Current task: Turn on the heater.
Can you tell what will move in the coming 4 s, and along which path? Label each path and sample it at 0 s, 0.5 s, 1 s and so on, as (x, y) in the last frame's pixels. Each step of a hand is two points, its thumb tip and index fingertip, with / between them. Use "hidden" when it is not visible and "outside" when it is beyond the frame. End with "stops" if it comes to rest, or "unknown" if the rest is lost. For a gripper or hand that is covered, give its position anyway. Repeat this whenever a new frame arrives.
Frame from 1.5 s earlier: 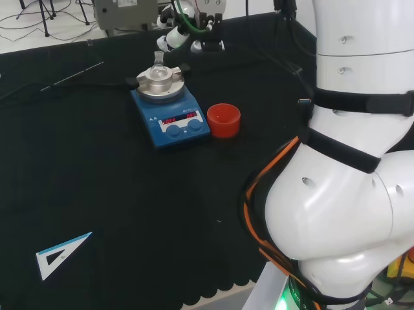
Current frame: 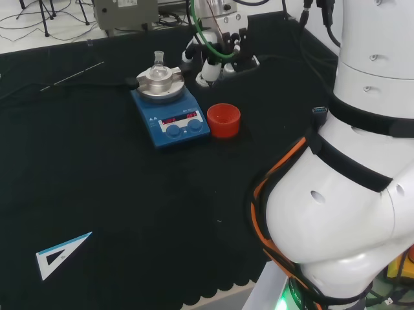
white and black robot hand: (201, 83)/(186, 60) (205, 93)/(190, 77) (207, 103)/(192, 92) (202, 113)/(186, 102) (197, 122)/(179, 112) (194, 128)/(175, 117) (192, 132)/(173, 123) (189, 135)/(170, 126) (187, 136)/(168, 127)

